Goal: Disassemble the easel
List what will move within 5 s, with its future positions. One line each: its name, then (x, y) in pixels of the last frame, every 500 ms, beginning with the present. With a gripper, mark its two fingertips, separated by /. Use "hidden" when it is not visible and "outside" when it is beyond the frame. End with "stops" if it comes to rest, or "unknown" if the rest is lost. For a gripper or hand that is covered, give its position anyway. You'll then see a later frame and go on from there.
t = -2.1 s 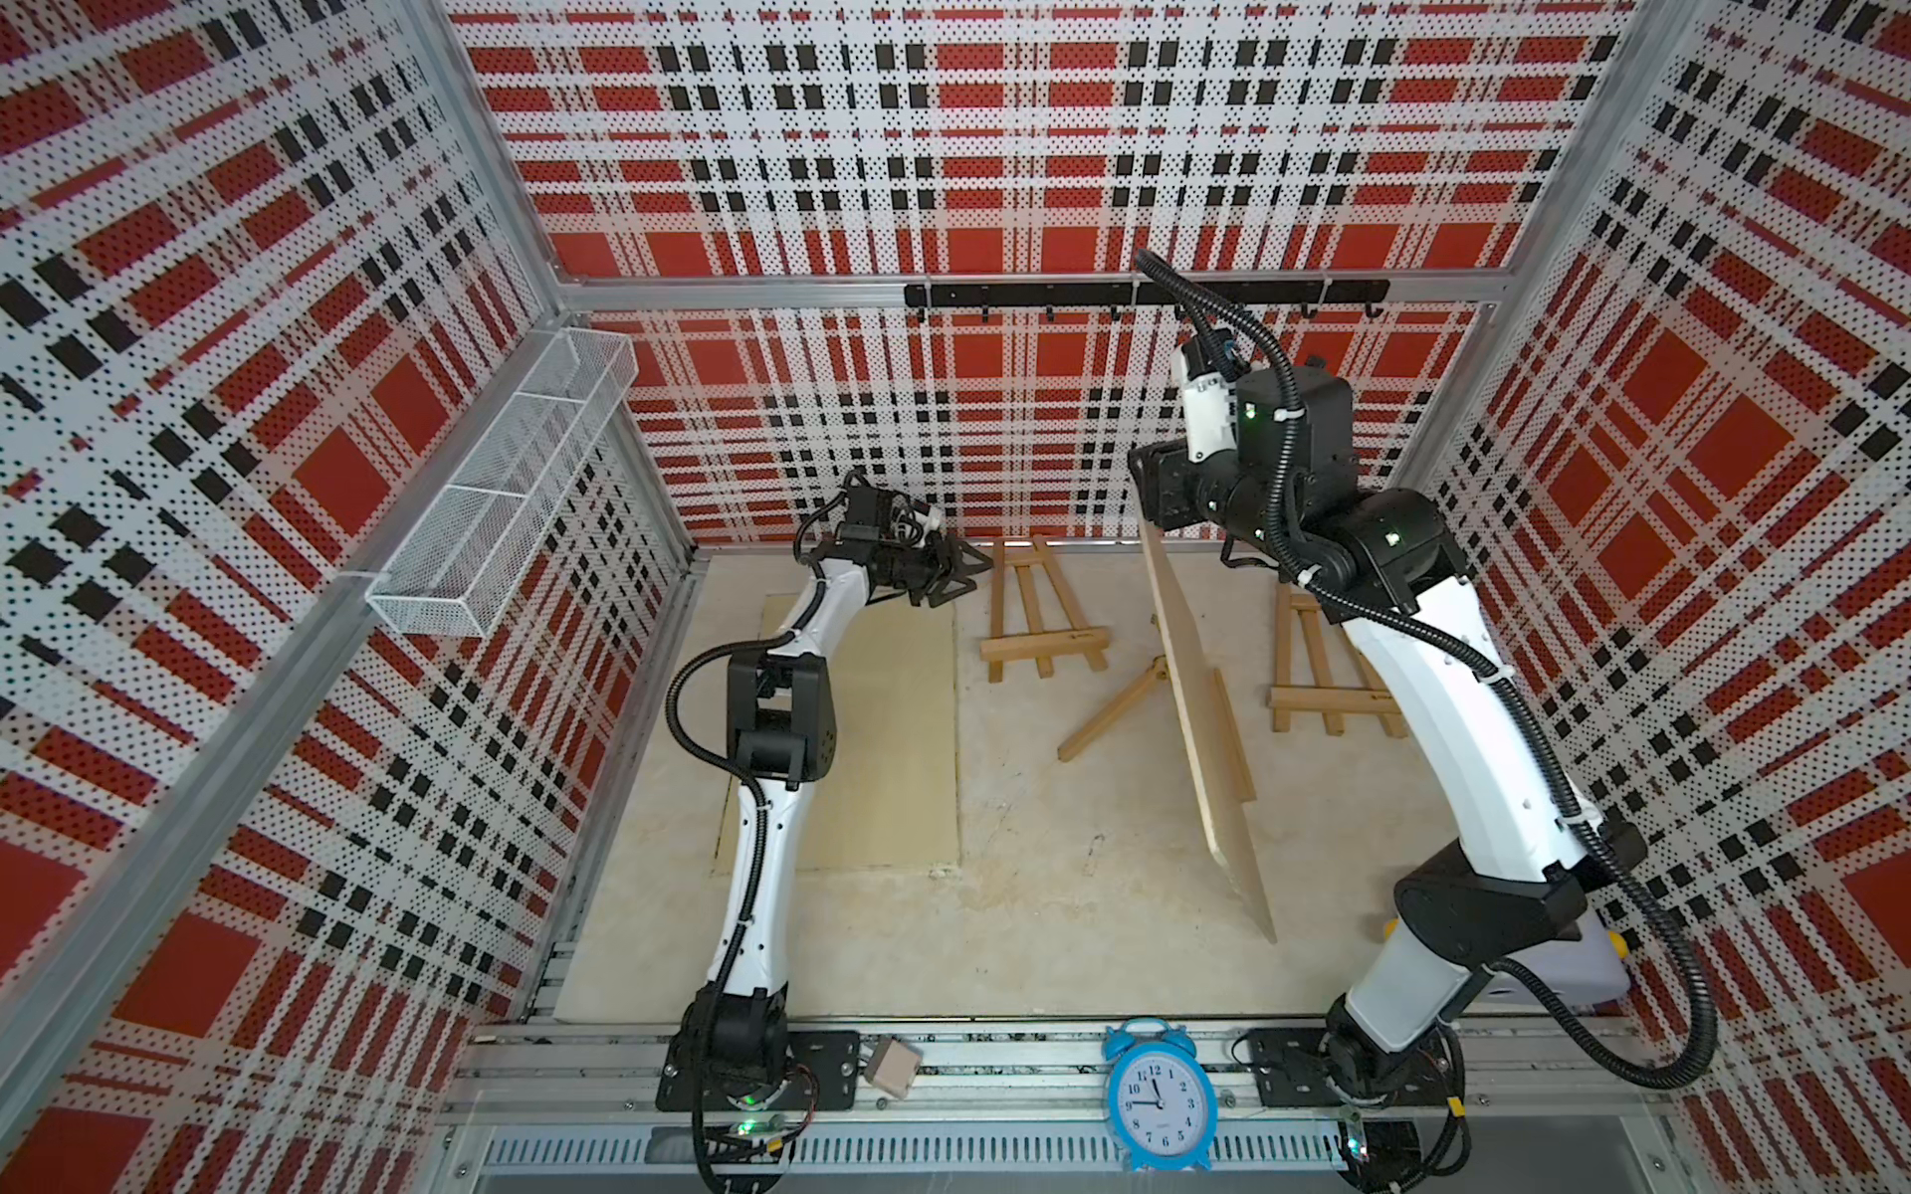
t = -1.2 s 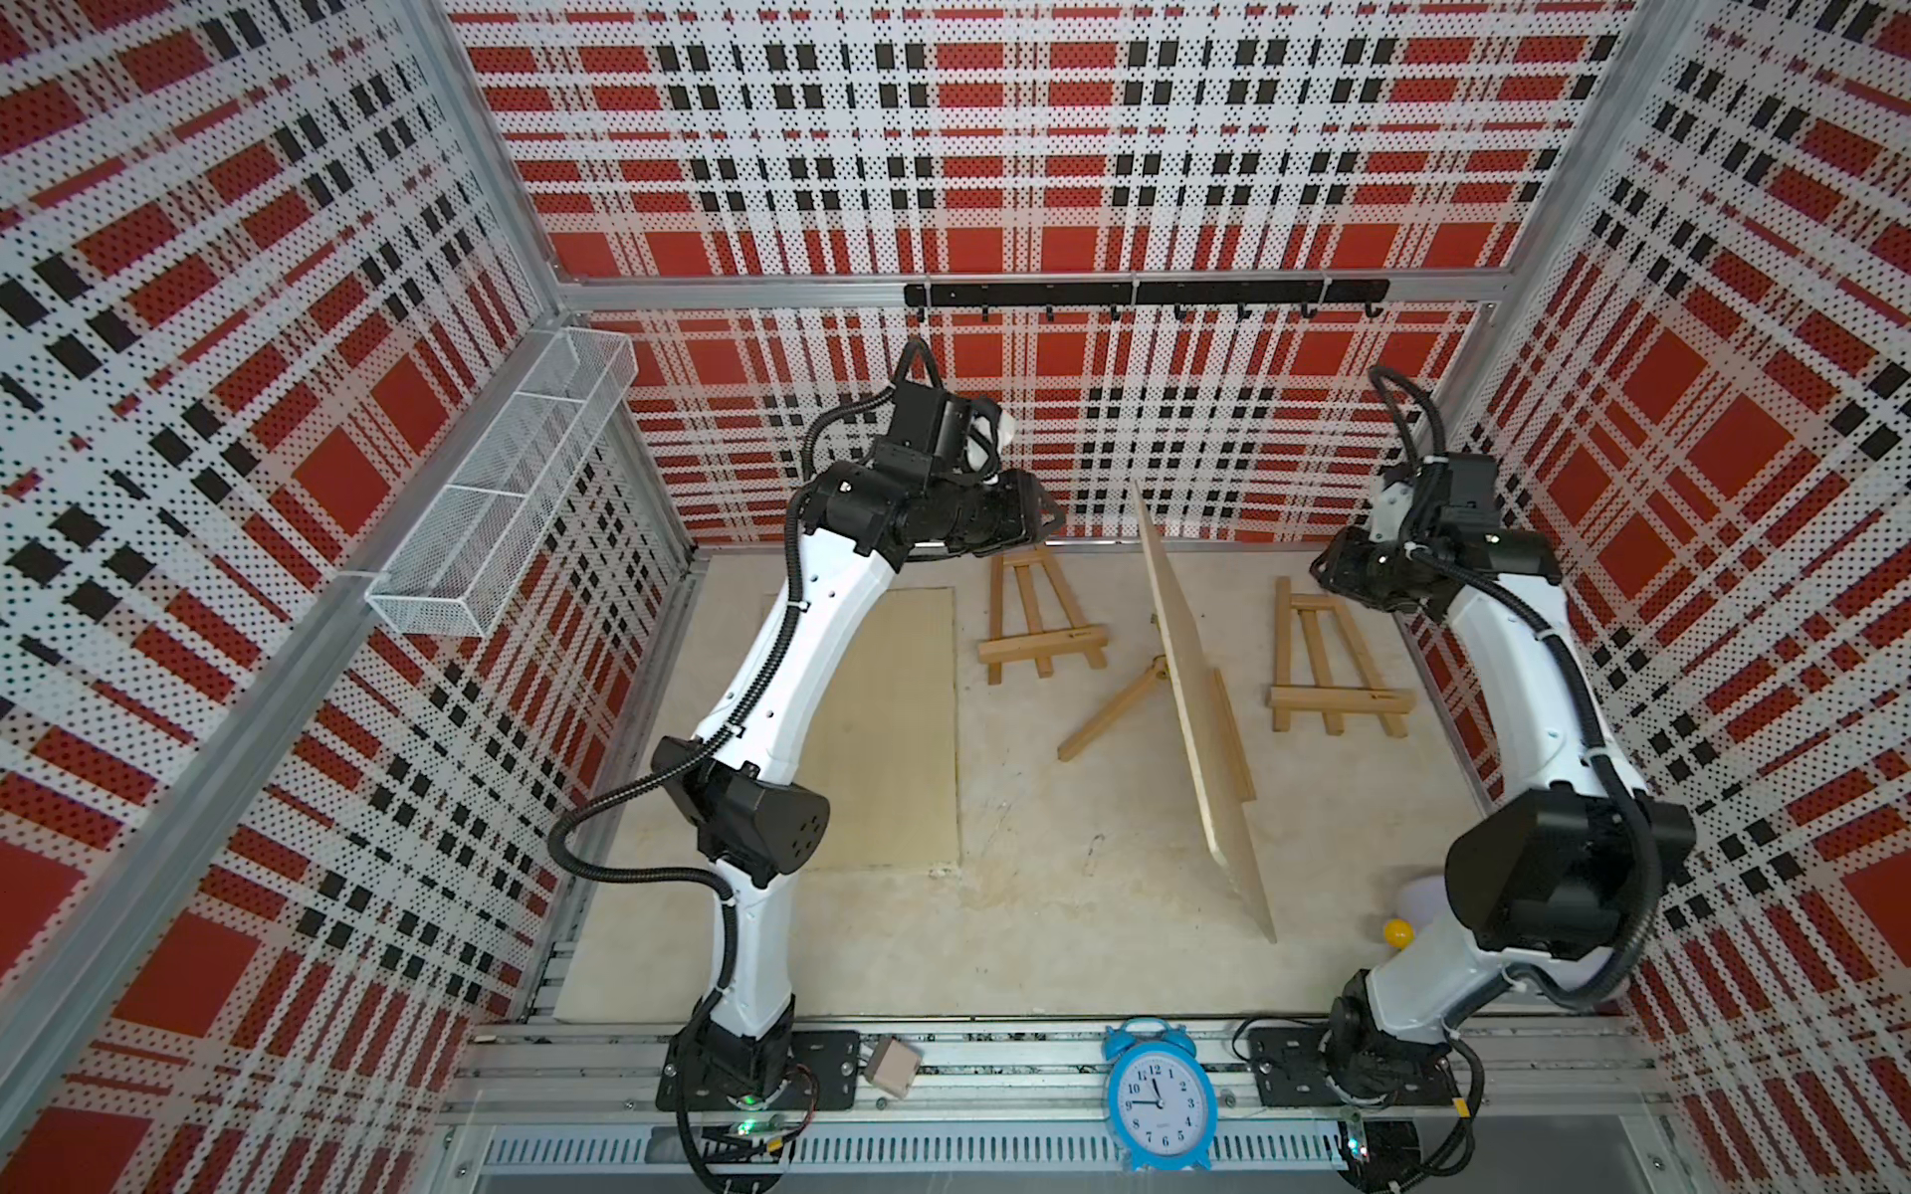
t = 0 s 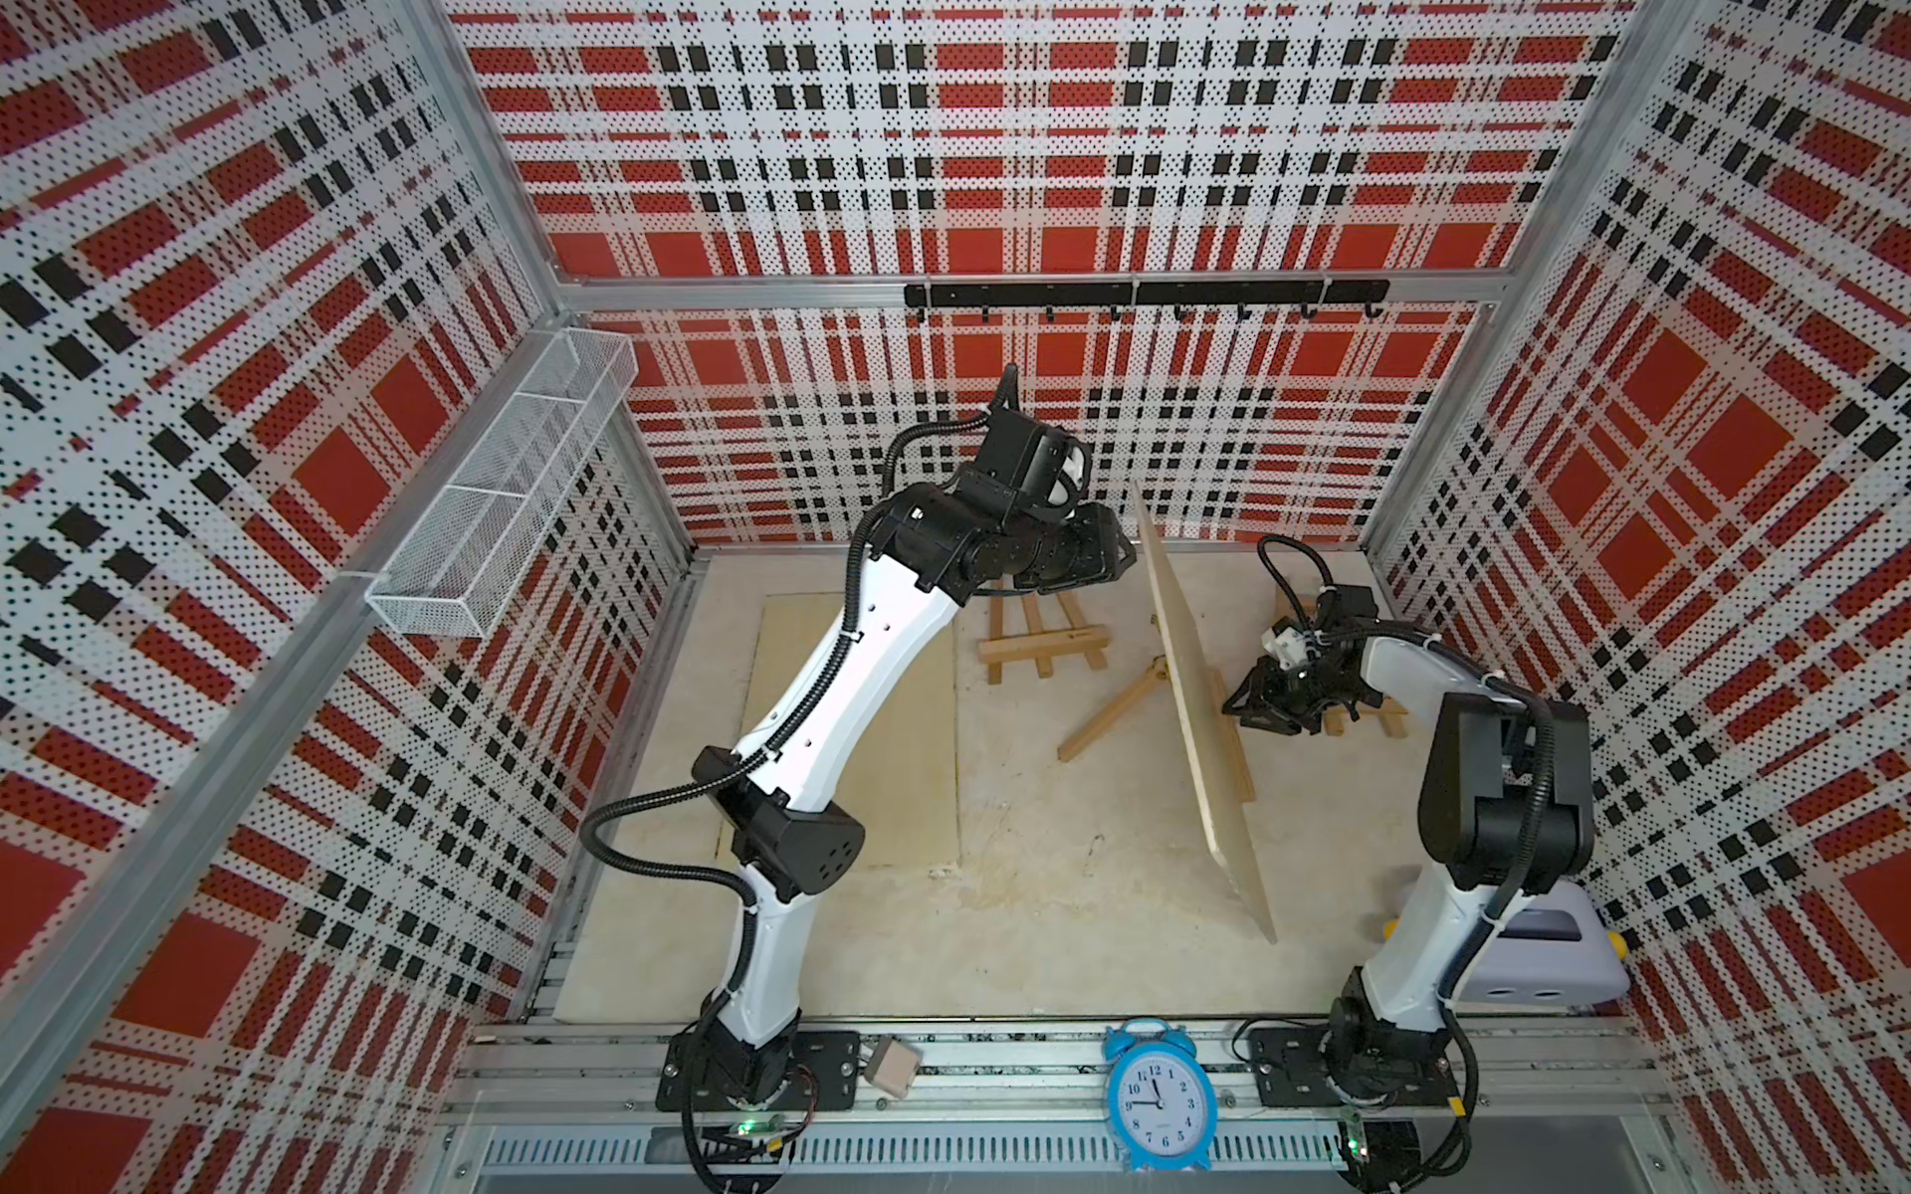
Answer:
light plywood board: (1203, 719) (1192, 721) (1163, 730) (1133, 750) (1126, 755) (1126, 755) (1121, 754) (1112, 753) (1107, 751) (1080, 723) (1021, 673)
small wooden easel: (1179, 710) (1170, 712) (1144, 721) (1106, 737) (1099, 737) (1099, 737) (1099, 736) (1099, 734) (1096, 733) stops
robot's left gripper: (1100, 564)/(1136, 556) (1097, 577)/(1134, 570) (1062, 574)/(1101, 567) (1032, 608)/(1077, 602) (1056, 663)/(1101, 661) (1057, 683)/(1095, 681) (1077, 691)/(1103, 690) (1090, 688)/(1098, 687) (1084, 681)/(1092, 680) (1069, 651)/(1077, 649) (974, 604)/(982, 601)
robot's right gripper: (1225, 709)/(1241, 719) (1220, 715)/(1228, 719) (1188, 722)/(1196, 724) (1148, 741)/(1156, 743) (1142, 737)/(1160, 742) (1143, 740)/(1161, 745) (1148, 739)/(1165, 745) (1149, 734)/(1165, 740) (1148, 733)/(1165, 739) (1149, 726)/(1165, 732) (1174, 688)/(1191, 694)

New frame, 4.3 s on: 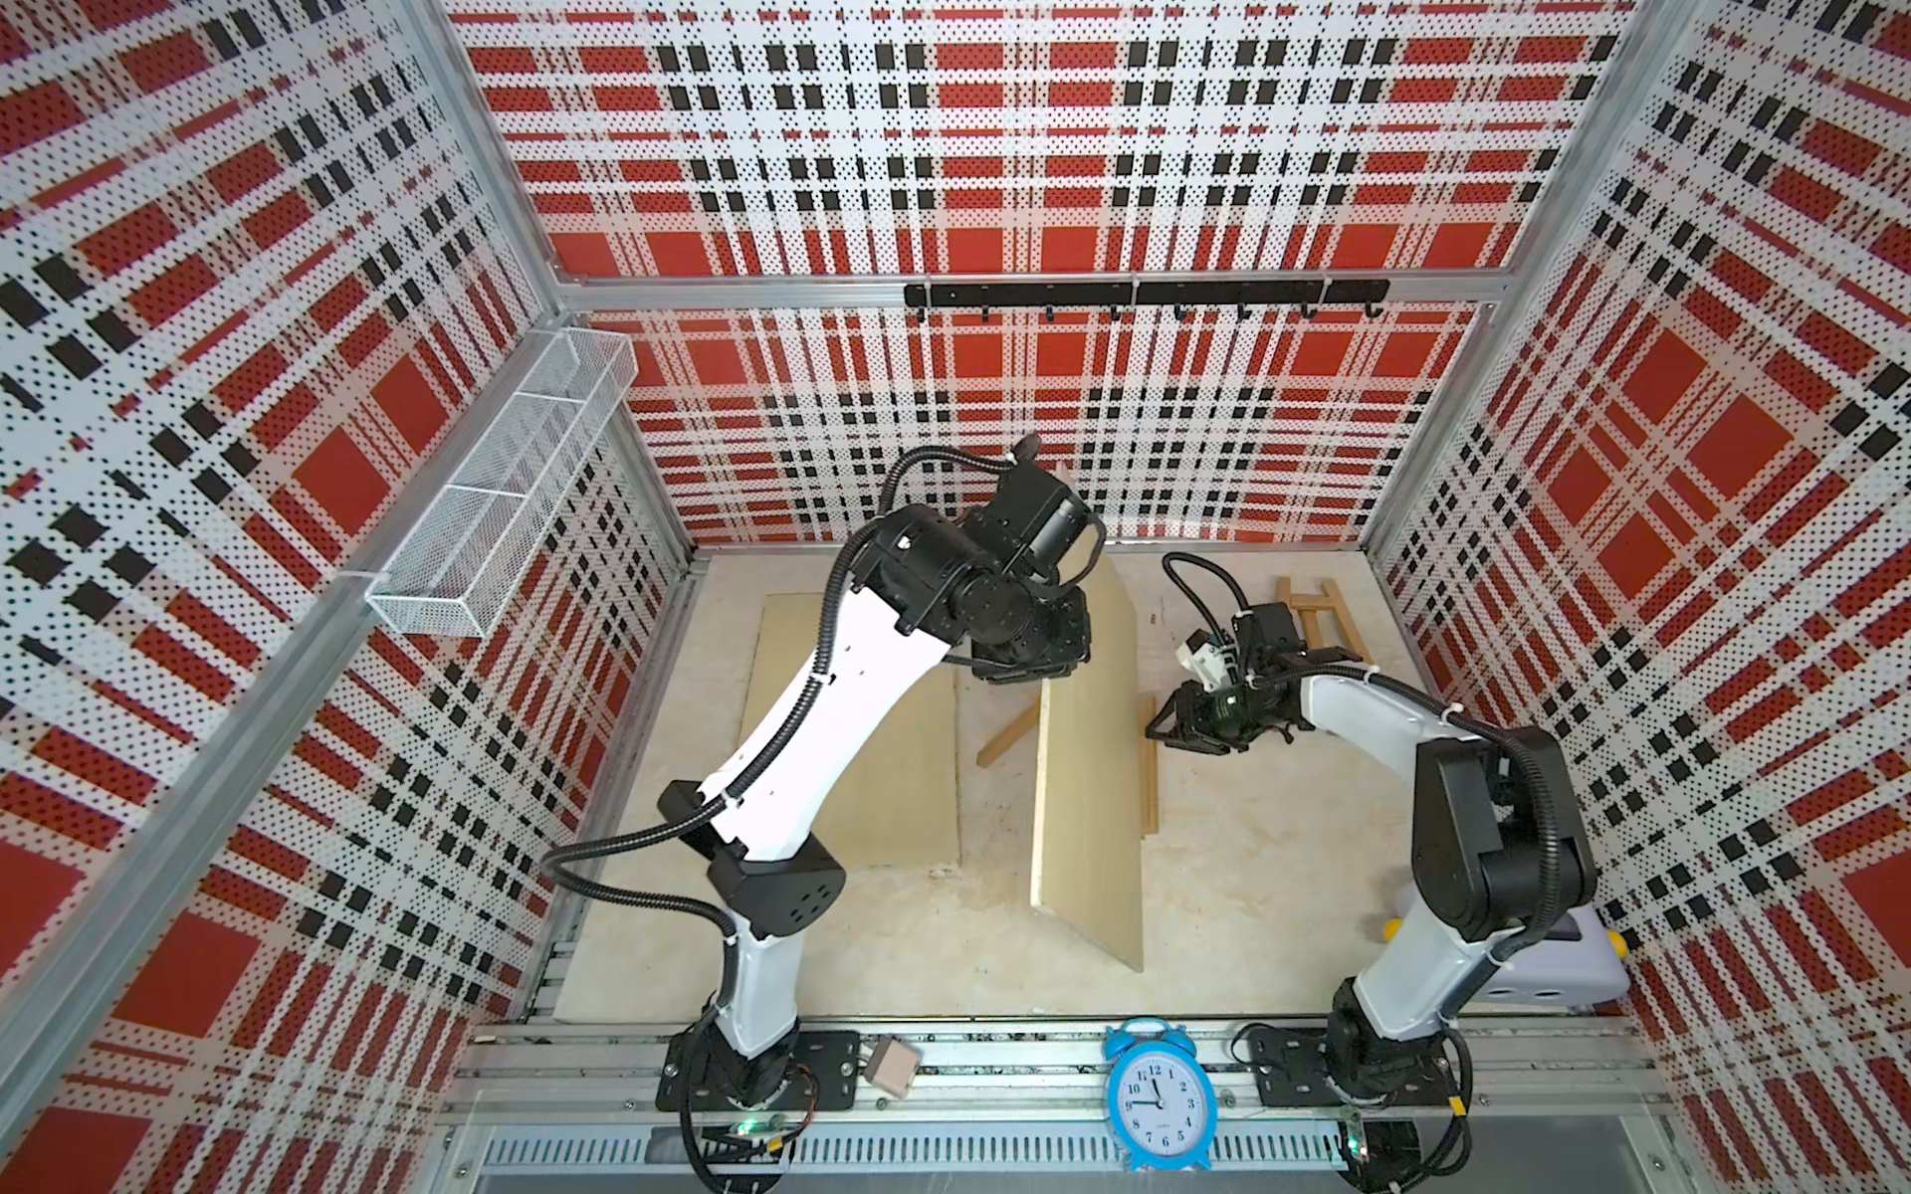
light plywood board: (1093, 743) (1053, 683) (929, 666) (892, 677) (896, 681) (884, 668) (869, 688) (853, 698) (851, 700) (851, 716) (851, 733)
robot's left gripper: (1068, 664)/(1075, 663) (1027, 624)/(1035, 622) (843, 603)/(851, 600) (816, 632)/(824, 628) (877, 616)/(883, 613) (845, 604)/(850, 602) (814, 630)/(819, 627) (790, 660)/(794, 656) (786, 656)/(790, 652) (699, 731)/(737, 717) (701, 724)/(730, 713)
robot's right gripper: (1147, 733)/(1164, 739) (1162, 702)/(1179, 708) (1175, 688)/(1192, 695) (1175, 684)/(1192, 690) (1177, 686)/(1195, 693) (1178, 673)/(1196, 681) (1143, 653)/(1163, 660) (1128, 639)/(1147, 646) (1116, 643)/(1136, 650) (1106, 632)/(1126, 638) (1114, 607)/(1136, 609)

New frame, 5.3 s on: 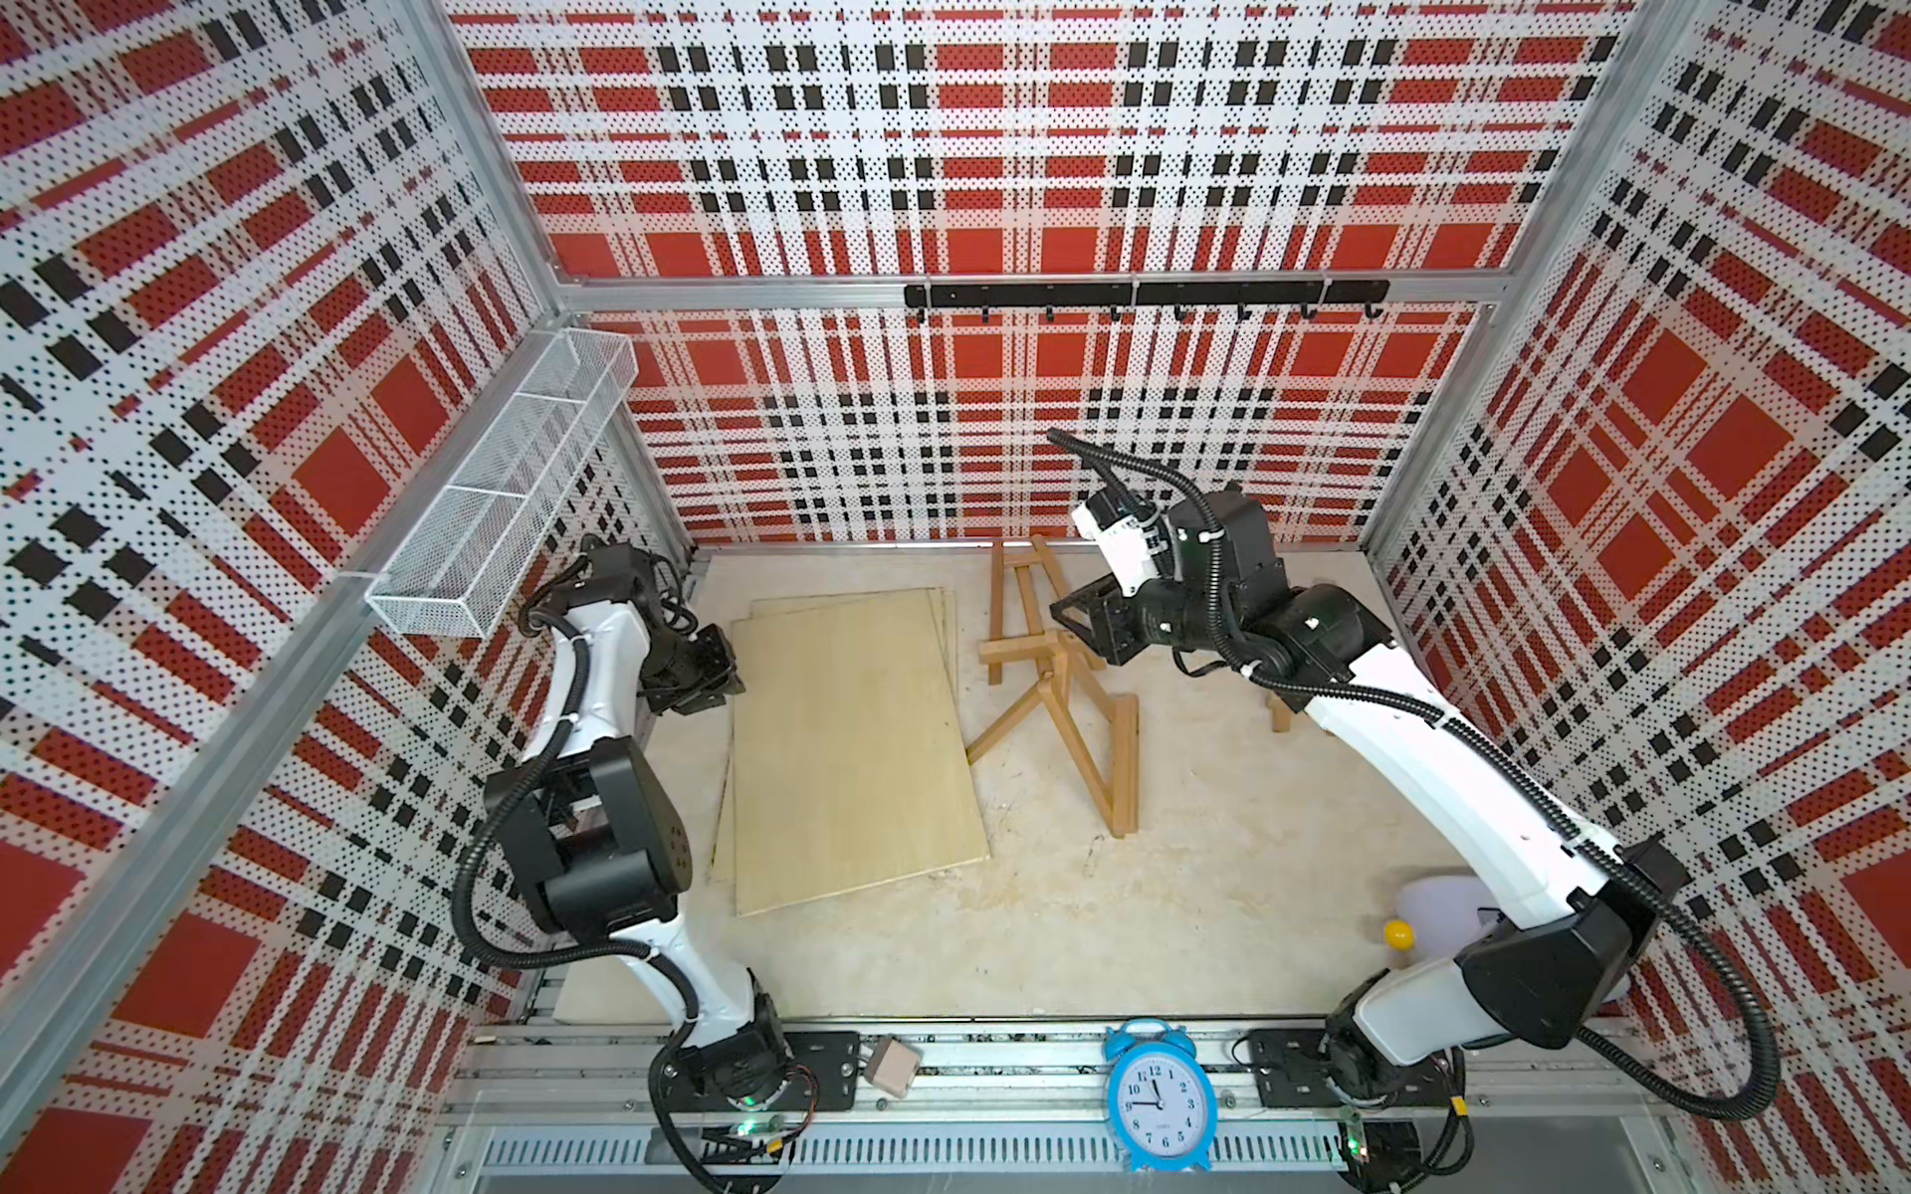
small wooden easel: (1075, 728) (1075, 728) (1075, 728) (1075, 728) (1074, 724) (1071, 718) (1070, 715) (1094, 719) (1121, 725) stops
robot's left gripper: (728, 697)/(746, 687) (888, 667)/(906, 659) (985, 695)/(1003, 687) (1002, 697)/(1019, 689) (1006, 692)/(1022, 683) (1019, 681)/(1035, 671) (1020, 673)/(1036, 664) (1022, 666)/(1038, 657) (1047, 660)/(1063, 650) (1031, 702)/(1045, 696) (1043, 755)/(1058, 749)
robot's right gripper: (1057, 608)/(1075, 597) (1102, 651)/(1122, 639) (1089, 683)/(1106, 670) (1078, 688)/(1092, 674) (1069, 677)/(1082, 665) (1060, 674)/(1075, 658) (1056, 665)/(1069, 652) (1071, 663)/(1076, 659) (1115, 623)/(1134, 614) (1177, 686)/(1199, 683) (1179, 736)/(1203, 728)

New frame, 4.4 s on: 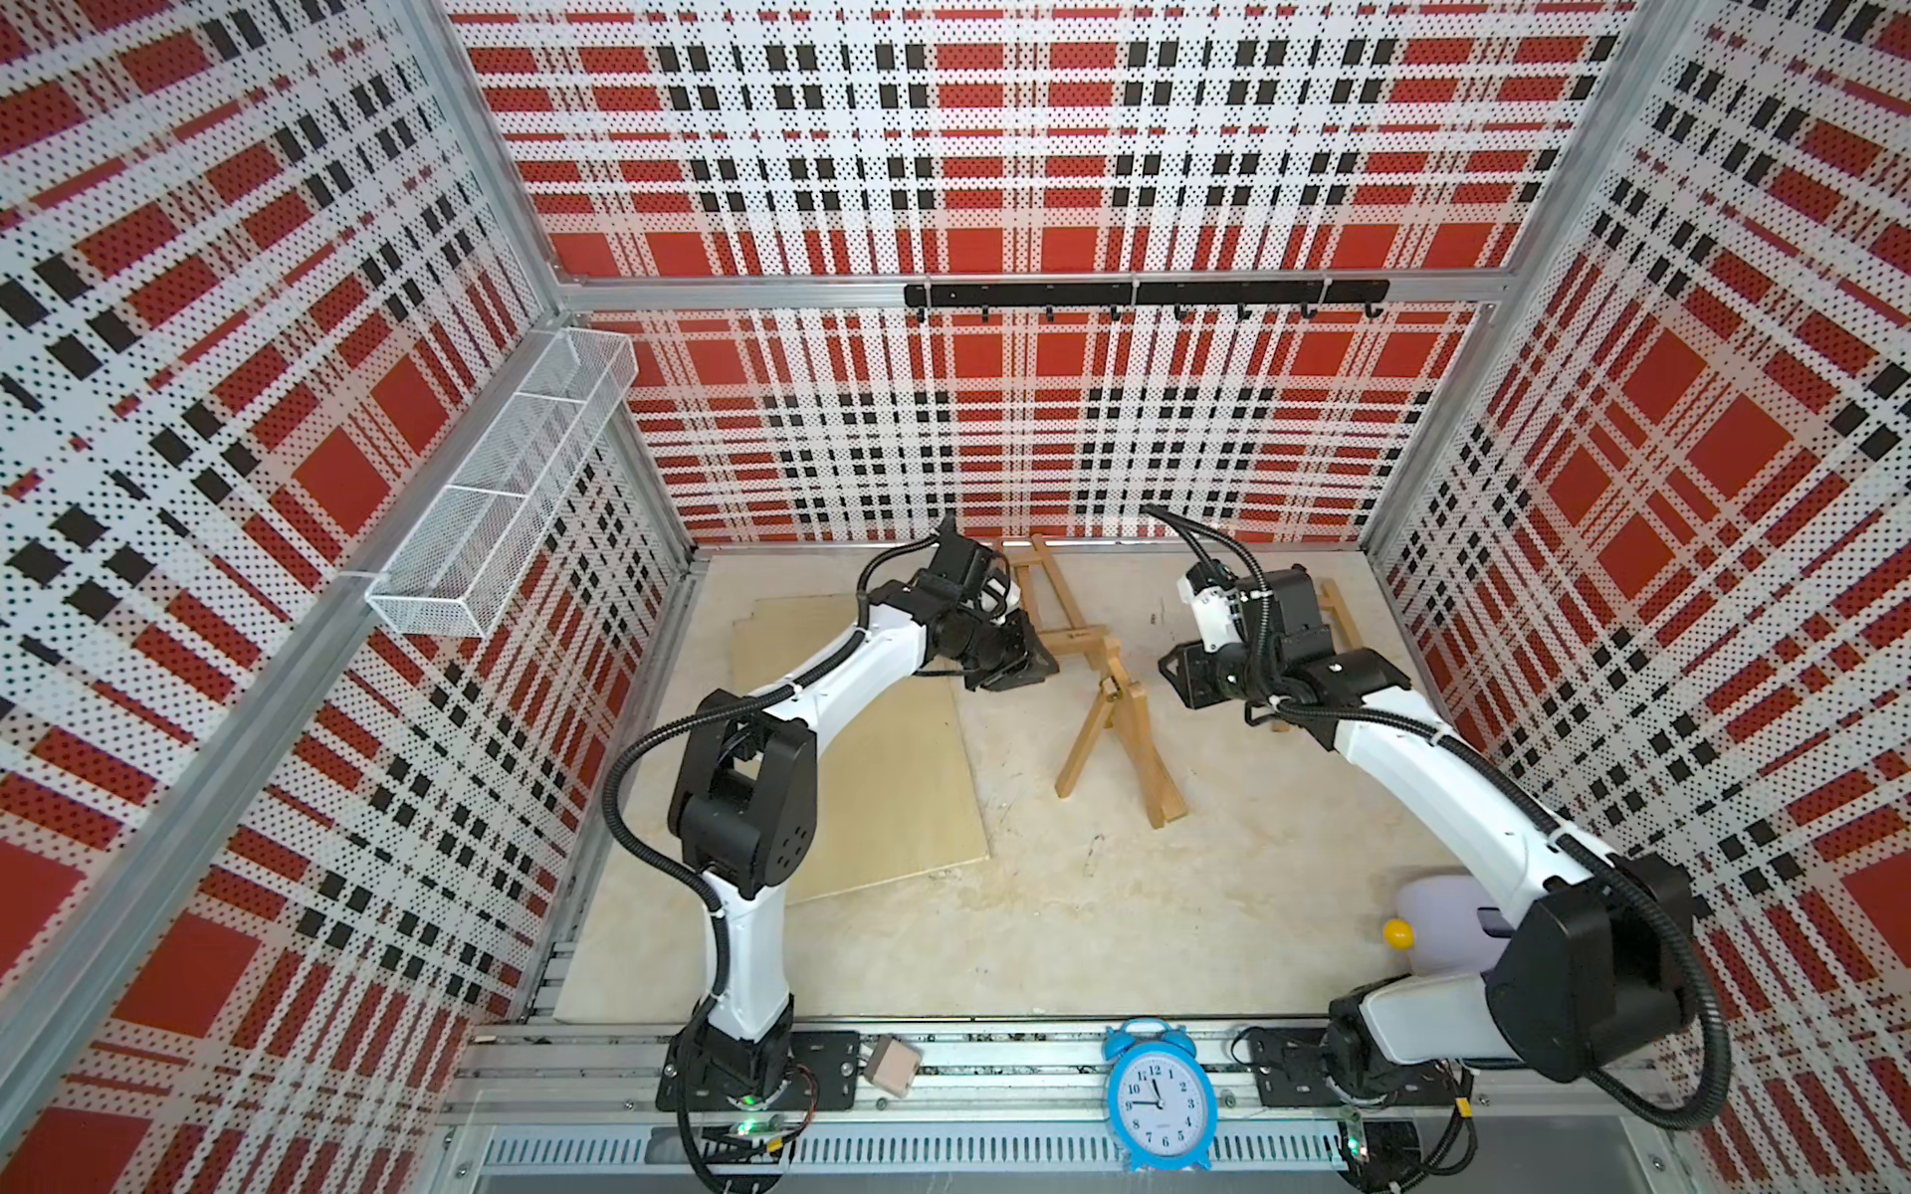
small wooden easel: (1123, 725) (1123, 725) (1123, 725) (1126, 722) (1131, 720) (1147, 706) (1180, 683) (1192, 660) stops
robot's left gripper: (1046, 675)/(1059, 668) (1030, 754)/(1045, 748) (1064, 734)/(1078, 728) (1073, 730)/(1087, 723) (1089, 711)/(1103, 704) (1104, 701)/(1117, 694) (1068, 689)/(1081, 681) (1047, 678)/(1059, 670) (1031, 677)/(1044, 668) (1027, 660)/(1040, 652) (988, 616)/(1002, 609)
robot's right gripper: (1160, 666)/(1180, 661) (1175, 720)/(1199, 713) (1156, 782)/(1181, 771) (1144, 756)/(1171, 748) (1138, 752)/(1161, 747) (1148, 733)/(1162, 730) (1198, 674)/(1207, 675) (1206, 637)/(1213, 638) (1199, 626)/(1220, 631) (1205, 674)/(1231, 683) (1218, 668)/(1244, 678)

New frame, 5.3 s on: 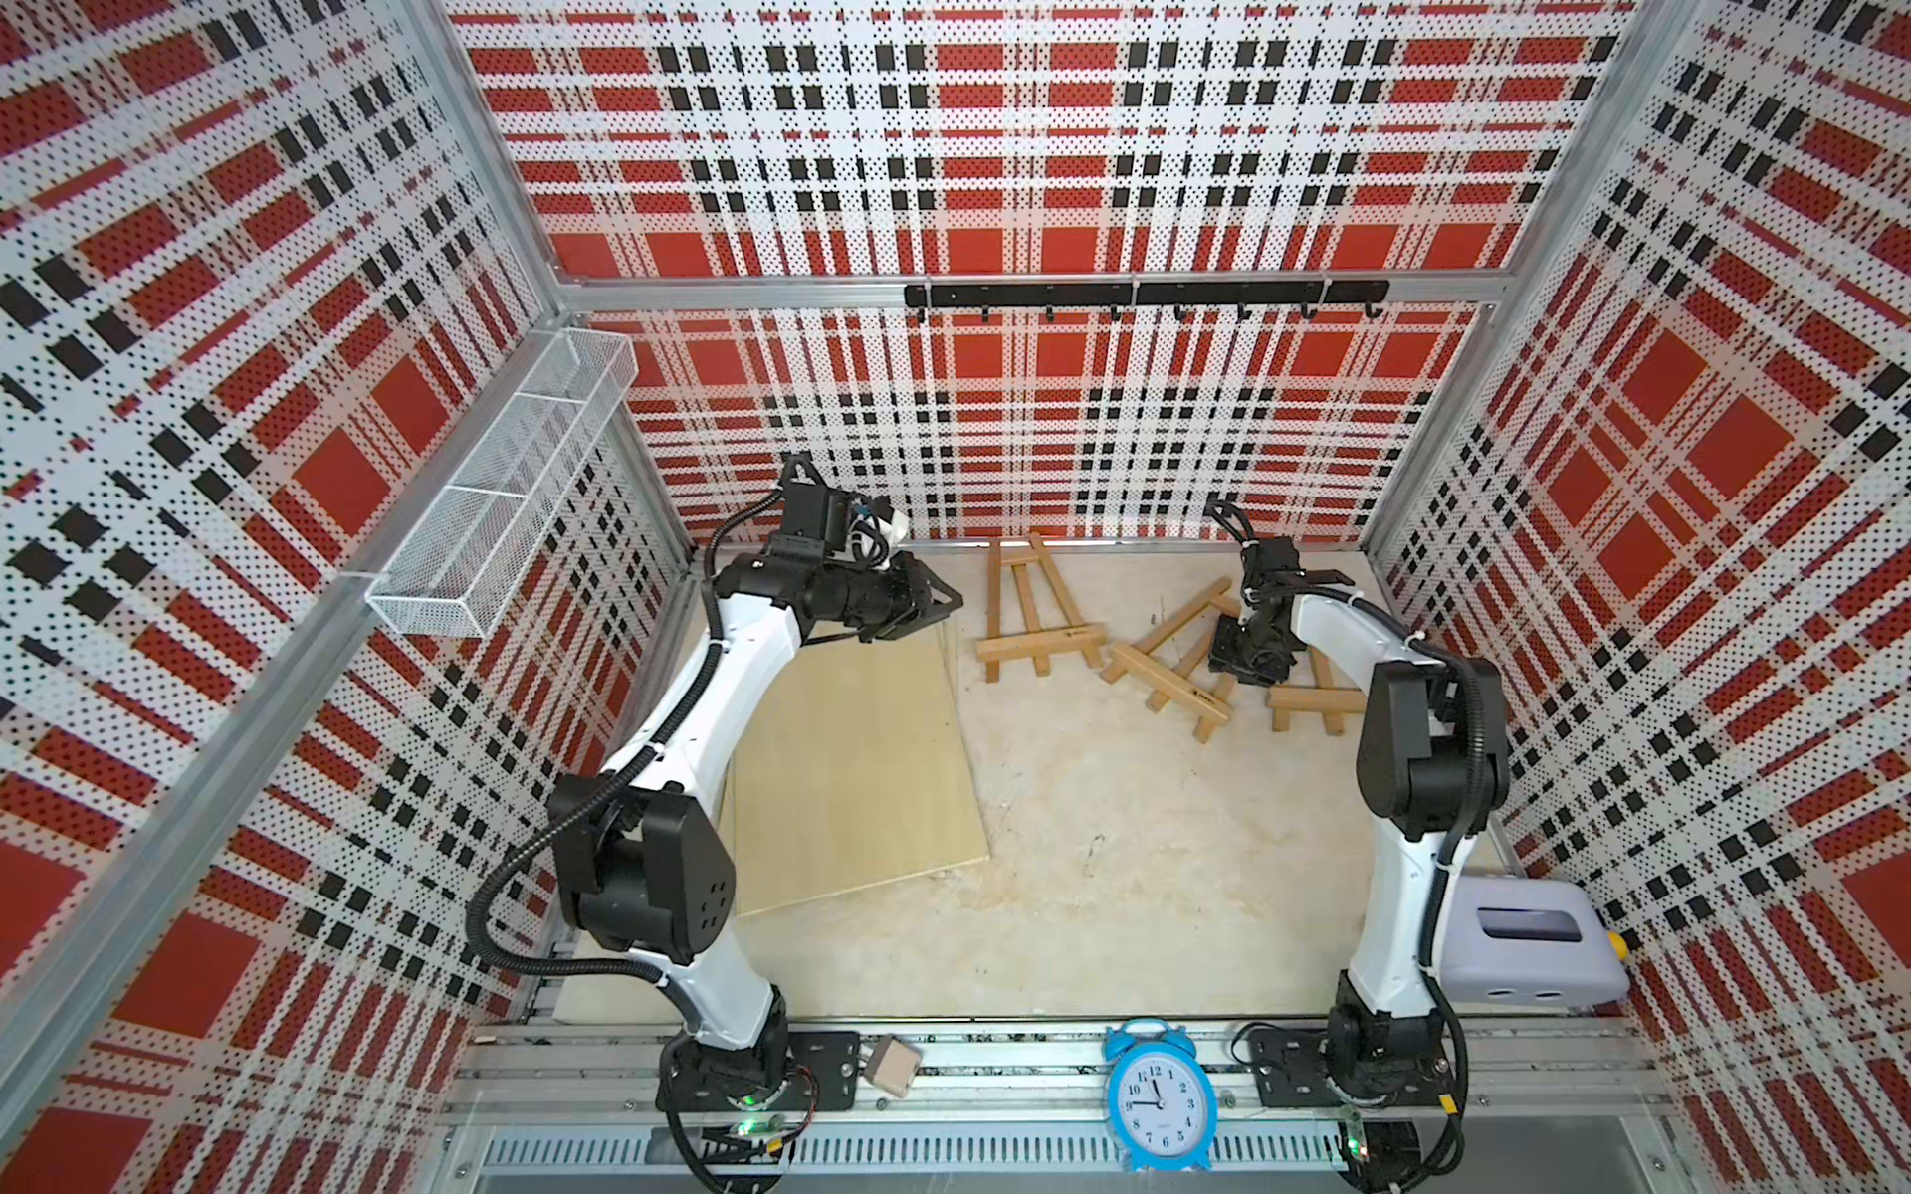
small wooden easel: (1183, 657) (1183, 657) (1194, 642) (1209, 625) stops
robot's left gripper: (949, 609)/(962, 600) (923, 619)/(937, 609) (920, 616)/(935, 604) (918, 611)/(933, 599) (914, 613)/(930, 600) (871, 613)/(887, 599) (761, 675)/(778, 658) (708, 746)/(722, 727) (684, 721)/(697, 706) (692, 709)/(701, 702) (711, 687)/(720, 680)
robot's right gripper: (1215, 666)/(1241, 675) (1220, 675)/(1244, 683) (1231, 648)/(1243, 651) (1238, 618)/(1252, 618) (1225, 607)/(1241, 606) (1208, 576)/(1229, 575) (1087, 666)/(1110, 654) (1034, 732)/(1056, 722) (1011, 731)/(1032, 719) (987, 725)/(1010, 711) (981, 728)/(1004, 714)

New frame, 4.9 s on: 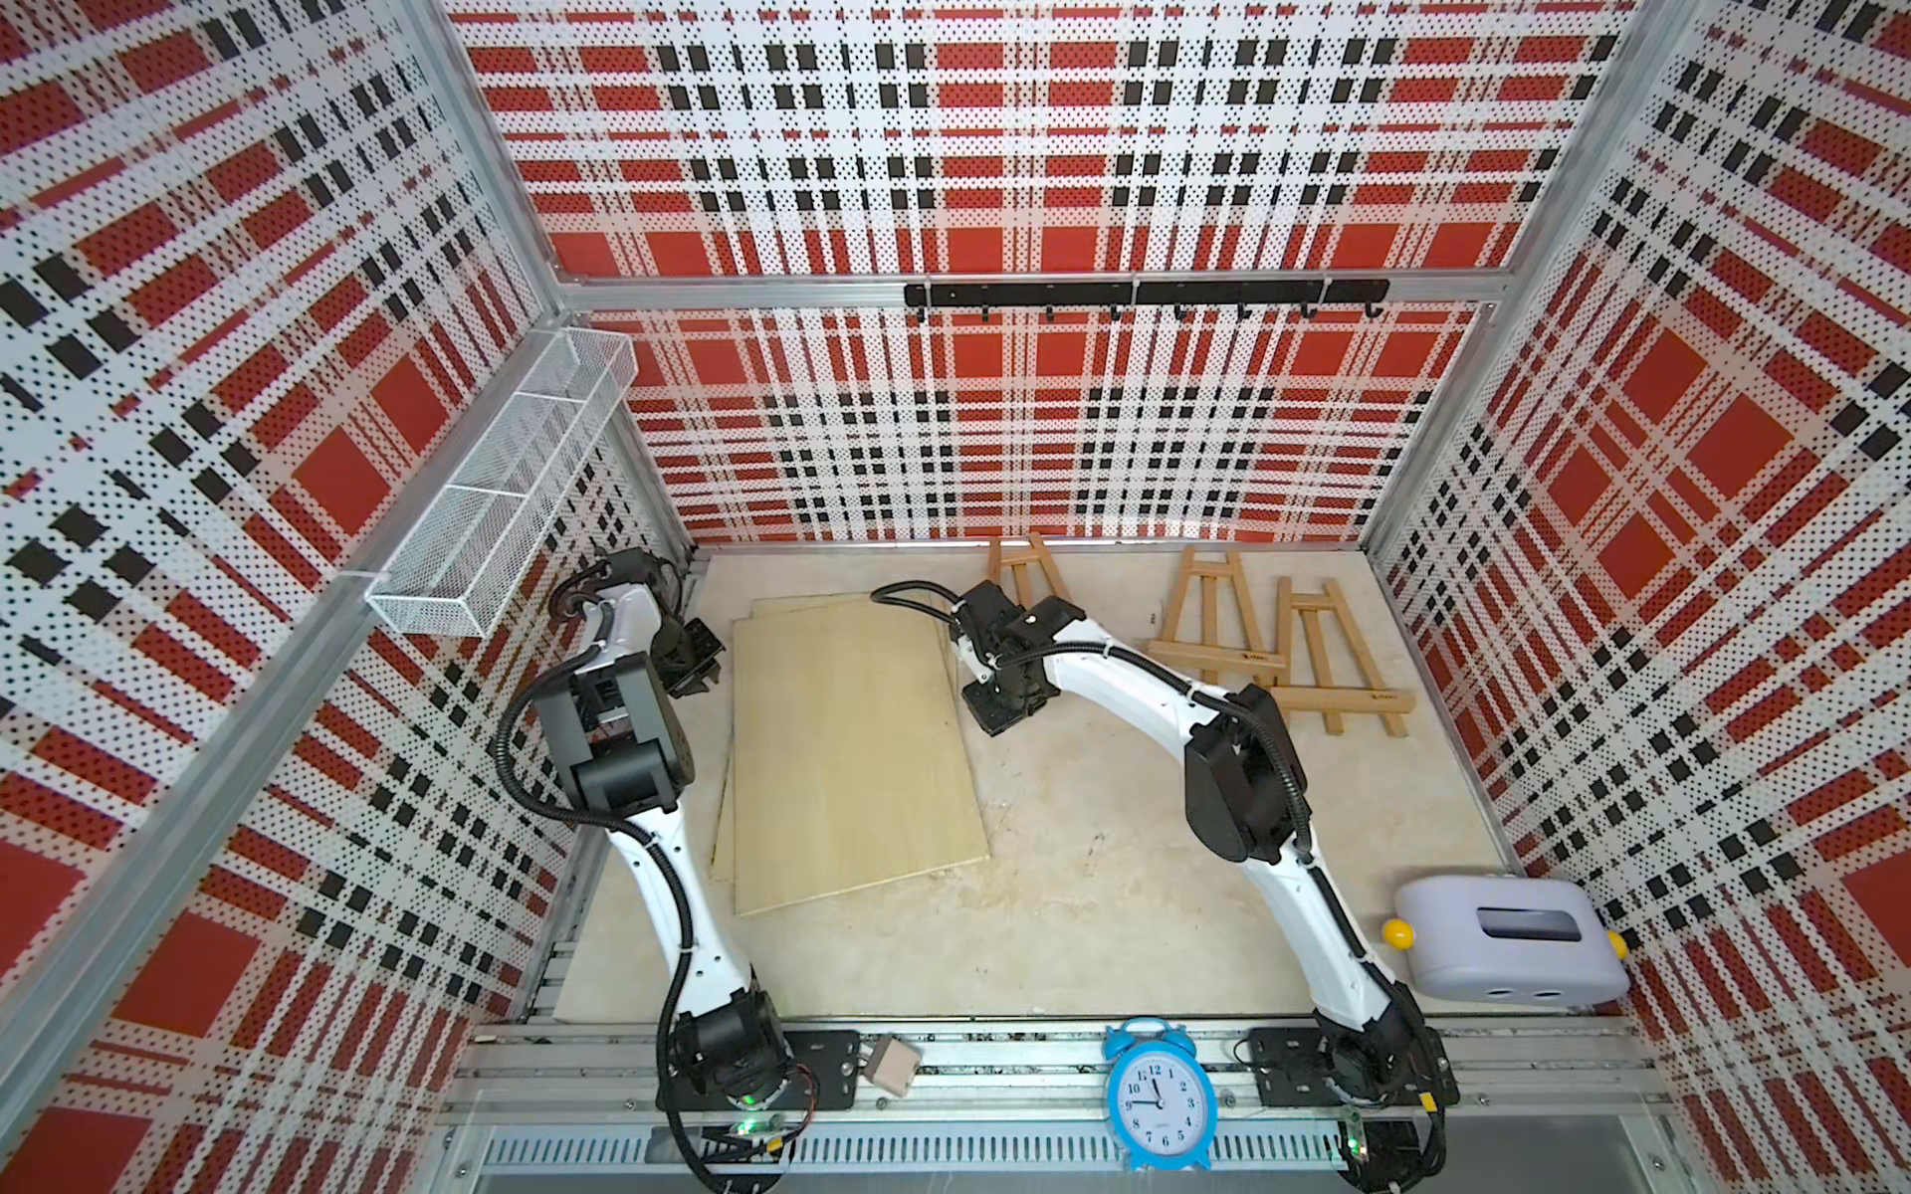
robot's left gripper: (708, 687)/(717, 680) (720, 684)/(729, 677) (736, 668)/(744, 662) (737, 657)/(745, 650) (740, 648)/(748, 641) (707, 671)/(714, 663) (726, 657)/(735, 650) (730, 661)/(740, 656) (738, 667)/(747, 661) stops
robot's right gripper: (982, 725)/(1005, 711) (981, 743)/(1004, 729) (965, 748)/(989, 735) (961, 748)/(986, 736) (941, 733)/(966, 723) (970, 709)/(993, 701) (964, 688)/(986, 679) stops

